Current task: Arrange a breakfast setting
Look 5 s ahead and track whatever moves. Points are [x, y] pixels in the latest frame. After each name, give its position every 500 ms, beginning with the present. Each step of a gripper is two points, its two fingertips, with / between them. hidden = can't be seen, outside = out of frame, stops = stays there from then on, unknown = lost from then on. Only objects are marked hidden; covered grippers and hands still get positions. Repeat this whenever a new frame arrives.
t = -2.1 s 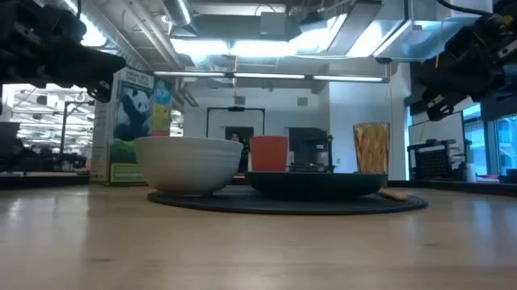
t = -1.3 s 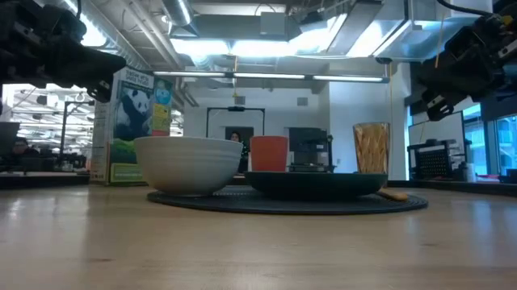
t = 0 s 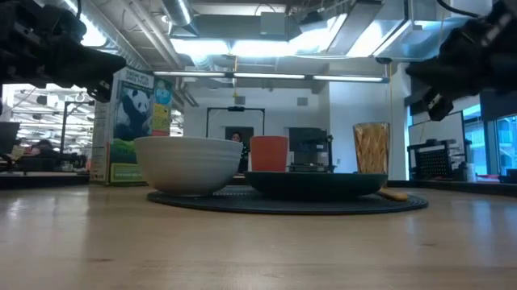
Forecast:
panda cereal box: [131, 124] [131, 124] [131, 124] [131, 124] [131, 124] [131, 124] [142, 121] [153, 117] [187, 78] [237, 16] [258, 10]
robot's left gripper: [124, 65]/[124, 65] [137, 74]/[137, 74] [129, 16]/[129, 16] [128, 20]/[128, 18] [86, 84]/[102, 78] [94, 107]/[119, 103] [103, 112]/[126, 114] [126, 112]/[132, 112] [165, 38]/[165, 38] outside outside
robot's right gripper: [406, 72]/[406, 72] [391, 81]/[391, 82] [388, 58]/[388, 71] [378, 71]/[385, 98] [377, 84]/[388, 110] [377, 92]/[389, 116] [374, 90]/[385, 116] [373, 88]/[383, 114] [343, 23]/[349, 50] outside/[295, 2] outside

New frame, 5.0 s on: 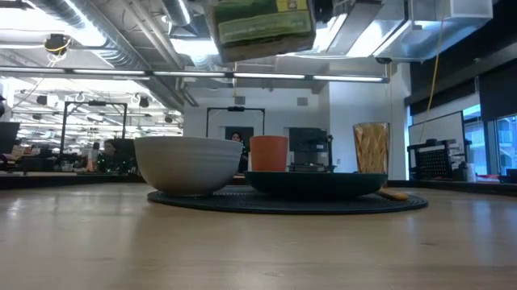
panda cereal box: [258, 10] [267, 5] [269, 1] [258, 0] [236, 3] [197, 10] [163, 23] [152, 55] [146, 66] stops
robot's left gripper: outside outside [232, 0]/outside outside outside outside [124, 48]/[107, 46] [130, 65]/[110, 70] [136, 63]/[114, 70] [139, 58]/[118, 66] [140, 56]/[119, 64]
robot's right gripper: outside outside outside outside outside outside outside outside outside/[353, 7] stops

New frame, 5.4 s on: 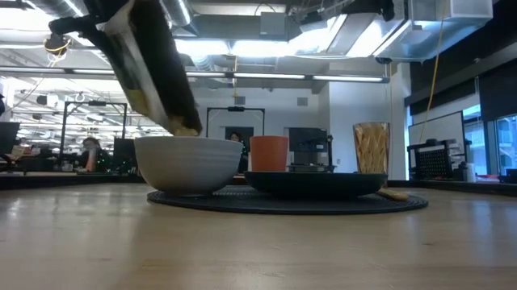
panda cereal box: [148, 63] [147, 62] [146, 61] [139, 41] [160, 10] [168, 29] [145, 85] [153, 79] [144, 73] [135, 66] [129, 57]
robot's left gripper: [142, 60]/[121, 67] [132, 66]/[113, 71] [125, 67]/[106, 71] [104, 53]/[89, 55] [129, 13]/[128, 9] outside [163, 35]/[161, 31] [165, 29]/[163, 24] [144, 24]/[142, 19] [139, 16]/[136, 12] [129, 1]/outside
robot's right gripper: outside/[344, 10] outside/[344, 8] outside/[343, 6] outside outside outside outside/[289, 12] outside/[290, 15] [278, 5]/[284, 36] [243, 46]/[253, 70] [231, 33]/[235, 51]

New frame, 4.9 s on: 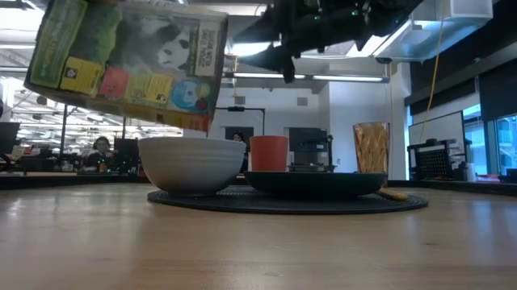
panda cereal box: [128, 61] [133, 39] [137, 26] [161, 64] [172, 80] [172, 82] [156, 77] [151, 92] [149, 116] [144, 123] [143, 123]
white bowl: [192, 165] [192, 165] [192, 165] [212, 165] [231, 165] [236, 165] stops
dark green plate: [317, 184] [317, 184] [317, 184] [334, 184] [353, 185] [360, 185] stops
wooden utensil: [388, 193] [388, 193] [388, 193] [394, 193] [413, 193] [424, 194] stops
robot's left gripper: [131, 4]/outside outside outside [134, 13]/[128, 3] [145, 28]/[137, 16] [146, 32]/[140, 25] [132, 36]/[132, 35] [133, 55]/[133, 55] [132, 96]/[132, 96] [124, 101]/[130, 102] [127, 74]/[136, 76]
robot's right gripper: [233, 38]/[238, 57] [215, 23]/[220, 40] [209, 7]/[209, 7] [206, 13]/[206, 13] [201, 11]/[201, 11] [201, 12]/[201, 12] [200, 0]/[202, 9] outside/[209, 5] [219, 27]/[227, 42] [242, 60]/[251, 72] [245, 63]/[254, 75]

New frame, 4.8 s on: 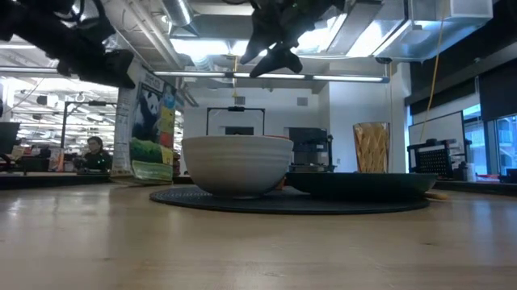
robot's left gripper: [125, 86]/[135, 87] [128, 50]/[138, 52] [132, 28]/[141, 27] [204, 0]/outside [240, 39]/[245, 28] [237, 57]/[241, 46] [236, 60]/[236, 51] outside outside outside outside
robot's right gripper: [243, 61]/[252, 73] [248, 57]/[257, 69] [262, 53]/[272, 64] [348, 73]/[357, 78] [391, 114]/[401, 122] [513, 95]/[511, 107] outside [492, 76]/[484, 97] [392, 87]/[399, 96] stops

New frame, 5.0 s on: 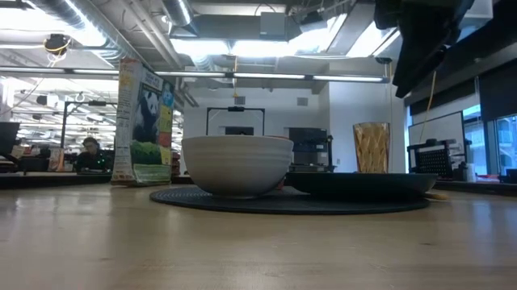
brown donut: hidden hidden [335, 52] [342, 133] [335, 152] hidden hidden hidden hidden hidden hidden
robot's left gripper: outside outside [312, 37]/[311, 37] [324, 121]/[323, 122] [318, 124]/[313, 130] [298, 88]/[294, 91] [274, 26]/[277, 23] [269, 43]/[273, 40] [274, 36]/[277, 35] [280, 8]/[284, 2] outside
robot's right gripper: [393, 86]/[399, 96] [398, 88]/[404, 98] [471, 67]/[472, 77] [473, 48]/[482, 65] [469, 46]/[478, 64] outside outside outside outside [510, 25]/[509, 59] outside

